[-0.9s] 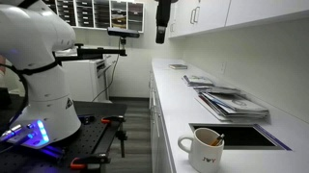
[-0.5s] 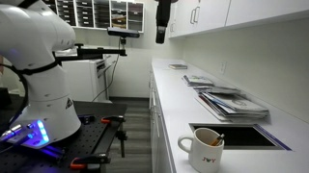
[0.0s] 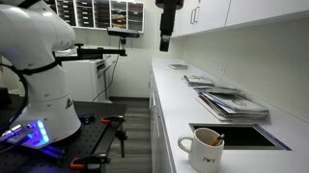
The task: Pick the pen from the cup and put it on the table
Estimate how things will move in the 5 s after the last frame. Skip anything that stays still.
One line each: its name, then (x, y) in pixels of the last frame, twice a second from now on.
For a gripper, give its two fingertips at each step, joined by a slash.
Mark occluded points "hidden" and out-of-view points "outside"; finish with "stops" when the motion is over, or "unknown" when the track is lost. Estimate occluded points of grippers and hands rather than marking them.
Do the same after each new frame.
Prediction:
gripper: (166, 52)/(164, 51) (194, 112)/(186, 98) (216, 138)/(209, 125) (214, 142)/(211, 137) (210, 149)/(208, 141) (208, 146)/(207, 145) (212, 141)/(212, 140) (210, 141)/(209, 139) (209, 146)/(204, 134) (209, 148)/(206, 140) (211, 144)/(209, 138)

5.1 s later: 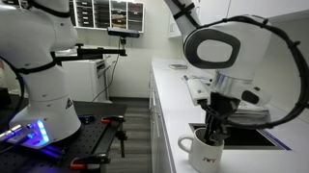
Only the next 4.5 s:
orange and black pen: (210, 148) (210, 148) (209, 148) (209, 145) (204, 130) (201, 114) (192, 103) (186, 99) (189, 103) (193, 107)
white JOY mug: (204, 150) (204, 150) (204, 149) (204, 149) (200, 150) (197, 150) stops
gripper: (210, 145)/(208, 140) (208, 148)/(205, 142) (207, 145)/(206, 142) (211, 144)/(209, 141) (212, 128)/(210, 126) (205, 110)/(203, 108) (198, 102)/(197, 100) (187, 96)/(186, 95) (191, 104)/(191, 102) (203, 109)/(199, 103)

